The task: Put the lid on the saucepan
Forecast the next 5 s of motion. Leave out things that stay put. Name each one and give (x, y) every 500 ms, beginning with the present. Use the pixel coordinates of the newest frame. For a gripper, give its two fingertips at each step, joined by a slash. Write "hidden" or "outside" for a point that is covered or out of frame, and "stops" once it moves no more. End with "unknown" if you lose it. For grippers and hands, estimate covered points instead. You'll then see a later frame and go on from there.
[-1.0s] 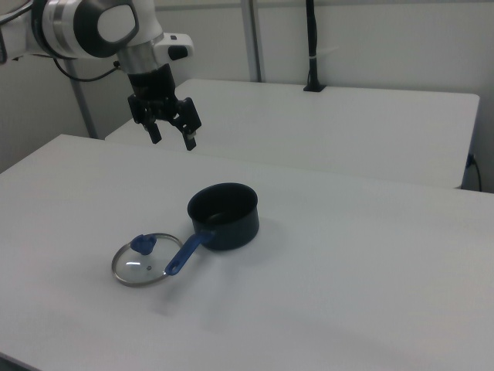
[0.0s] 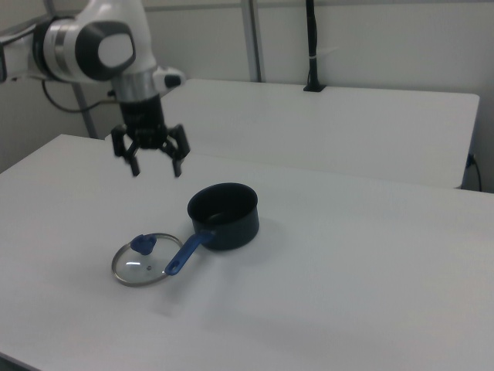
glass lid with blue knob: (148, 258) (148, 258) (148, 258) (145, 258) (152, 257) (154, 257) (155, 257) (147, 246) (144, 231) (173, 218) (201, 205)
gripper: (179, 175)/(140, 174) (154, 222)/(117, 224) (155, 239)/(119, 241) (151, 244)/(128, 245) (154, 243)/(128, 245) (168, 231)/(133, 238) (174, 239)/(140, 246) (165, 243)/(142, 247) (144, 200)/(121, 204) (190, 165)/(168, 166) (223, 188)/(201, 189)

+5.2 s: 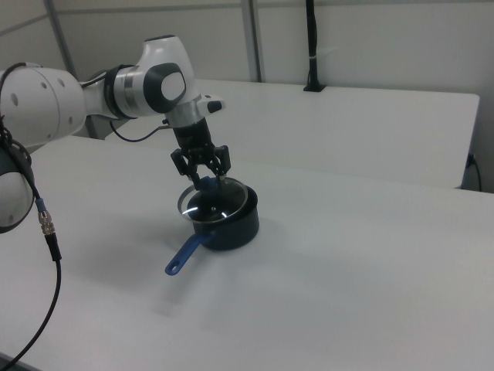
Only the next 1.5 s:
gripper: (223, 189)/(202, 190) (229, 183)/(198, 185) (222, 153)/(194, 152) (183, 147)/(157, 141)

